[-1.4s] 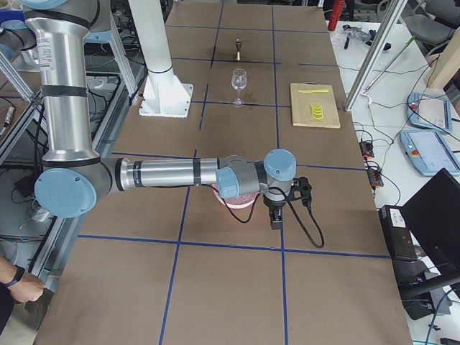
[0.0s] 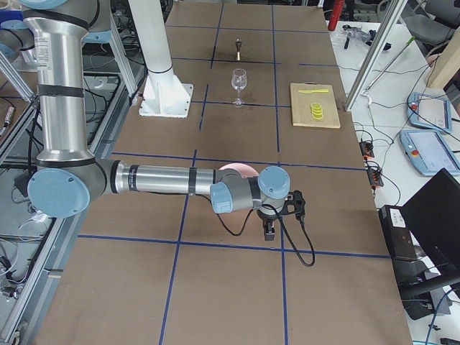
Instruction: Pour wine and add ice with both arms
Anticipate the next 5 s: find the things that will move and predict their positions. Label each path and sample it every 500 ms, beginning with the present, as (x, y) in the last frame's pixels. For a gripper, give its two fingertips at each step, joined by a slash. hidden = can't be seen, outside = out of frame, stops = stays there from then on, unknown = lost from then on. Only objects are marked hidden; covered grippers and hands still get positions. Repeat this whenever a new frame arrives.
robot's left gripper: outside (269, 8)/(263, 12) (258, 21)/(251, 24) (247, 23)/(240, 27) (241, 27)/(235, 31) (236, 35)/(231, 39) (233, 37)/(229, 42) (231, 39)/(227, 44) (233, 42)/(229, 48) (234, 43)/(230, 49) (237, 44)/(234, 51)
robot's right gripper: (265, 210)/(267, 234) (270, 203)/(271, 227) (270, 200)/(271, 223) (269, 199)/(271, 222) (269, 197)/(271, 220) (269, 196)/(271, 219) (268, 195)/(270, 218) stops

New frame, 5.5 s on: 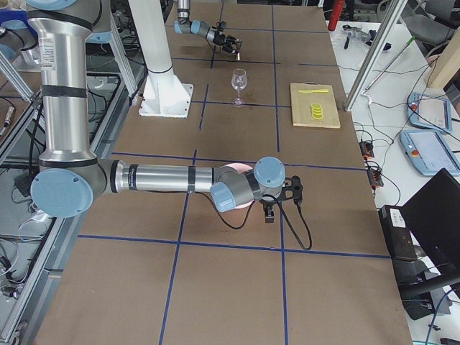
steel jigger: (239, 50) (240, 48) (241, 47) (241, 46) (243, 48) (245, 49) (246, 52) (245, 54) (243, 56) stops
robot's left gripper: (240, 45)/(238, 52) (241, 47)/(239, 52) (242, 49)/(241, 51) (243, 47)/(243, 48) (245, 48)/(243, 49) (248, 51)/(246, 52) (250, 53)/(249, 55) (250, 57)/(248, 60) (248, 62)/(246, 65) stops

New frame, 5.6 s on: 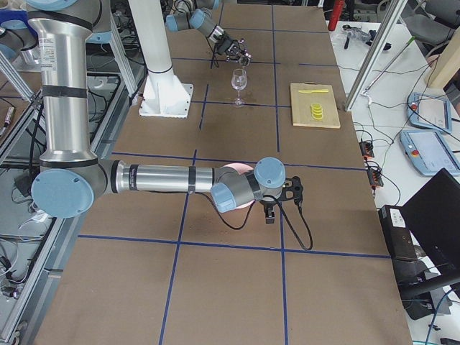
steel jigger: (245, 58) (244, 60) (244, 59) (244, 58) (246, 55) (248, 51) (249, 49) (248, 49) (248, 49) stops
robot's left gripper: (250, 59)/(247, 62) (249, 60)/(247, 62) (249, 60)/(247, 62) (250, 58)/(247, 60) (251, 53)/(249, 56) (253, 52)/(251, 56) (252, 52)/(250, 55) (251, 52)/(250, 55) (250, 53)/(249, 55) (249, 47)/(248, 49) (247, 47)/(246, 48)

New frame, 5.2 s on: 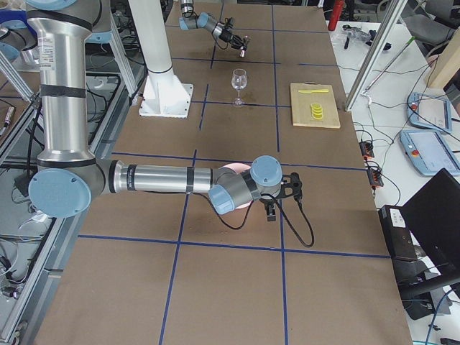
robot's left gripper: (246, 48)/(246, 49) (245, 49)/(245, 50) (245, 48)/(244, 51) (243, 46)/(240, 53) (236, 44)/(231, 51) (235, 36)/(227, 43) (237, 28)/(229, 34) (242, 25)/(236, 31) (243, 25)/(237, 31) (241, 24)/(235, 28) (243, 21)/(238, 24)
robot's right gripper: (267, 191)/(270, 214) (267, 191)/(270, 214) (267, 191)/(270, 214) (267, 191)/(270, 214) (268, 189)/(271, 212) (270, 176)/(269, 199) (260, 165)/(257, 187) (249, 167)/(244, 186) (242, 174)/(235, 191) (240, 179)/(233, 195) (239, 183)/(234, 194)

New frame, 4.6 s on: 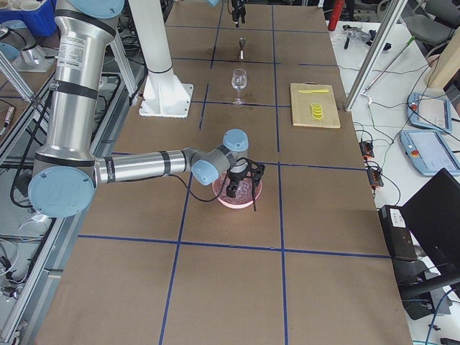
clear ice cube: (231, 196) (232, 191) (235, 184) (250, 162) (254, 134) (251, 107) (241, 85) (236, 72) (237, 71) (238, 73) (239, 80)
robot's left gripper: (242, 23)/(236, 27) (244, 20)/(239, 23) (243, 17)/(239, 20) (251, 14)/(247, 18) outside/(265, 5) outside outside stops
robot's right gripper: (240, 180)/(233, 196) (238, 186)/(235, 191) (240, 178)/(238, 183) (255, 156)/(253, 161) (262, 130)/(260, 135) (255, 98)/(253, 103) (243, 77)/(241, 82) (239, 69)/(237, 73) (239, 67)/(237, 71) (240, 66)/(238, 71) (245, 63)/(237, 76)

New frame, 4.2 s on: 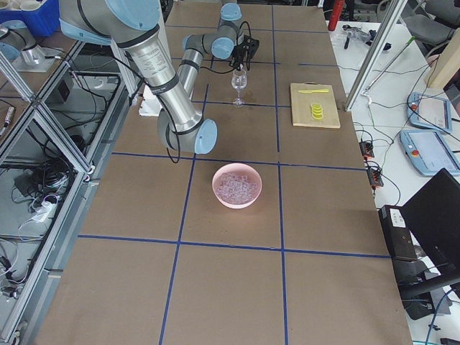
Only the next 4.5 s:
clear ice cube: (237, 70) (238, 76) (239, 83) hidden hidden hidden (239, 84) stops
robot's right gripper: (240, 66)/(238, 70) (241, 64)/(237, 72) (249, 72)/(241, 85) (258, 101)/(252, 116) (270, 134)/(269, 151) (275, 169)/(279, 190) (274, 183)/(279, 205) (274, 181)/(279, 204) (274, 180)/(279, 202) (276, 178)/(281, 200)

